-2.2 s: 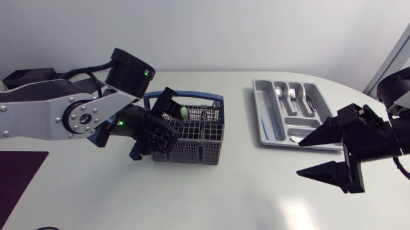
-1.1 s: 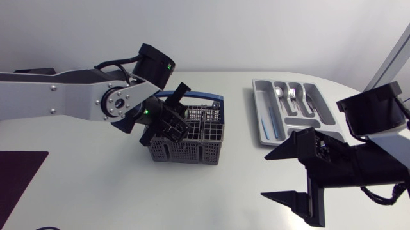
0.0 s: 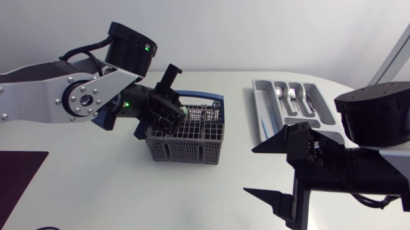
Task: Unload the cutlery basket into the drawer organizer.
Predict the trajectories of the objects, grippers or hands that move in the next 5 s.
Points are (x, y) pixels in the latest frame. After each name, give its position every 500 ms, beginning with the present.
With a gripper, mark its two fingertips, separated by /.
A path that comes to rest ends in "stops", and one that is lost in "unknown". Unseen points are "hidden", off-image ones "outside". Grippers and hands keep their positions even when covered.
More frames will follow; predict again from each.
small metal spoon: hidden hidden (180, 109) (191, 109) (204, 119) (218, 129) (229, 138) (231, 142) (242, 144) (282, 135) (303, 125)
robot's left gripper: (180, 110)/(178, 113) (178, 104)/(177, 108) (172, 93)/(170, 98) (184, 97)/(185, 102) (207, 126)/(210, 129) (210, 129)/(213, 132) (210, 131)/(213, 133) (209, 132)/(213, 135) (187, 91)/(211, 104) (172, 87)/(195, 105) (157, 102)/(174, 129)
robot's right gripper: (243, 193)/(253, 152) (230, 180)/(243, 146) (224, 179)/(239, 144) (227, 159)/(248, 125) (221, 148)/(243, 117) (221, 143)/(231, 128) (226, 137)/(229, 133) (226, 137)/(227, 137) (242, 148)/(243, 148) (285, 137)/(285, 136) (306, 130)/(306, 129)

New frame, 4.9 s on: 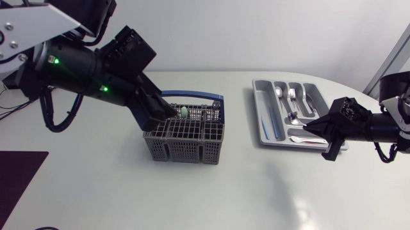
gray cutlery basket with blue handle: (184, 130) (184, 130) (184, 130) (184, 130) (184, 130) (184, 129) (184, 129) (184, 130) (183, 132) (183, 134) (181, 137)
small metal spoon: (302, 123) (307, 130) (310, 135) (311, 139) stops
small metal spoon: (212, 115) (212, 115) (212, 115) (212, 115) (212, 115) (212, 115) (211, 114) (213, 118) (215, 123) (217, 132) (201, 151)
robot's left gripper: (160, 99)/(179, 125) (147, 126)/(157, 158) (142, 143)/(149, 176) (141, 147)/(148, 179) (139, 141)/(150, 170) (134, 140)/(147, 166) (134, 141)/(147, 165) (135, 143)/(149, 165) (136, 140)/(151, 160) (137, 130)/(153, 147) (145, 103)/(161, 116)
robot's right gripper: (302, 129)/(302, 129) (310, 136)/(310, 135) (309, 137)/(311, 131) (295, 135)/(301, 117) (241, 121)/(247, 110) (217, 132)/(218, 132) (238, 114)/(243, 108) (228, 103)/(233, 98) (214, 107)/(218, 104) (218, 124)/(221, 121) (208, 145)/(211, 141)

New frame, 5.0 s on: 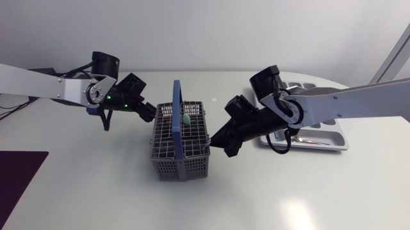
gray cutlery basket with blue handle: (181, 137) (171, 140) (171, 140) (171, 140) (171, 139) (179, 137) (186, 131) (188, 127) stops
small metal spoon: (201, 151) (185, 160) (185, 160) (185, 160) (184, 159) (176, 158) (164, 147) (159, 136) stops
robot's left gripper: (145, 103)/(161, 116) (147, 98)/(162, 111) (126, 126)/(138, 153) (139, 172)/(140, 203) (148, 177)/(148, 183) (148, 167)/(149, 171) (154, 132)/(155, 135) (156, 127)/(157, 130) (155, 141)/(156, 144) (153, 140)/(155, 143) (151, 137)/(152, 141)
robot's right gripper: (208, 145)/(211, 141) (204, 143)/(208, 138) (214, 115)/(221, 109) (210, 107)/(215, 104) (201, 107)/(202, 107) (210, 114)/(210, 114) (223, 134)/(223, 134) (223, 137)/(223, 137) (225, 132)/(225, 132) (226, 133)/(226, 133) (225, 139)/(225, 139)

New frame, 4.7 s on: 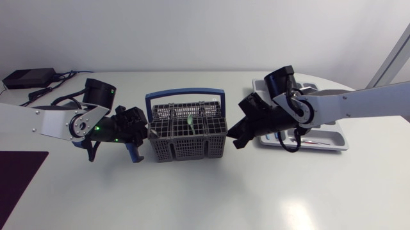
small metal spoon: (160, 139) (158, 139) (156, 138) (155, 138) (155, 138) (154, 138) (154, 138) (155, 138) (153, 133) (149, 124) (165, 120)
robot's left gripper: (152, 139)/(153, 142) (150, 137)/(152, 141) (147, 136)/(148, 139) (146, 135)/(147, 138) (130, 112)/(133, 125) (150, 129)/(145, 149) (151, 131)/(143, 149) (152, 131)/(148, 138) (151, 131)/(149, 133) (145, 113)/(144, 116) (131, 107)/(130, 111)
robot's right gripper: (225, 136)/(225, 136) (225, 140)/(225, 140) (225, 135)/(225, 135) (225, 135)/(225, 135) (243, 137)/(252, 127) (239, 142)/(253, 124) (237, 144)/(252, 126) (237, 145)/(252, 126) (238, 148)/(253, 128) (240, 146)/(255, 125) (241, 151)/(257, 128)

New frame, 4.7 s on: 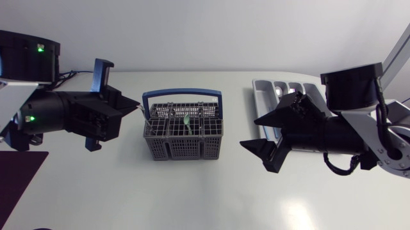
small metal spoon: (147, 121) (177, 119) (206, 117) (226, 118) (232, 121) (238, 125) (248, 127) (265, 129) (289, 134) (305, 135) (311, 138)
robot's left gripper: (140, 109)/(139, 113) (125, 94)/(125, 98) (179, 102)/(180, 106) (213, 110)/(215, 112) (220, 115)/(222, 117) (221, 118)/(223, 121) (211, 95)/(228, 108) (177, 79)/(202, 94) (171, 111)/(194, 129) (171, 113)/(194, 132) (174, 114)/(196, 132)
robot's right gripper: (239, 145)/(255, 123) (243, 147)/(260, 123) (244, 140)/(266, 112) (232, 134)/(249, 111) (230, 130)/(239, 118) (233, 125)/(236, 122) (235, 130)/(235, 130) (269, 132)/(269, 132) (292, 134)/(292, 134) (305, 135)/(305, 135) (308, 139)/(308, 137)

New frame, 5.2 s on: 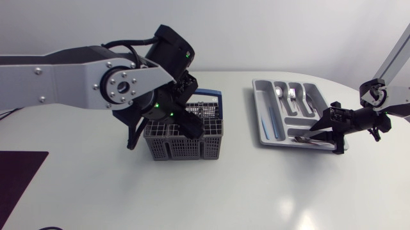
light green plastic spoon: hidden hidden hidden hidden hidden hidden hidden hidden hidden (181, 114) (204, 113)
robot's left gripper: (173, 114)/(196, 132) (174, 113)/(197, 132) (177, 112)/(199, 129) (178, 113)/(196, 127) (179, 118)/(192, 128) (184, 120)/(190, 125) (187, 122)/(190, 125) (184, 116)/(187, 118) (185, 103)/(188, 106) (181, 96)/(185, 99) (199, 104)/(203, 106)
robot's right gripper: (309, 140)/(309, 132) (309, 150)/(311, 128) (289, 168)/(289, 139) (274, 169)/(273, 140) (270, 174)/(269, 143) (270, 174)/(269, 144) (268, 173)/(268, 142) (267, 176)/(266, 145) (263, 173)/(264, 140) (253, 161)/(261, 126) (235, 151)/(249, 118)

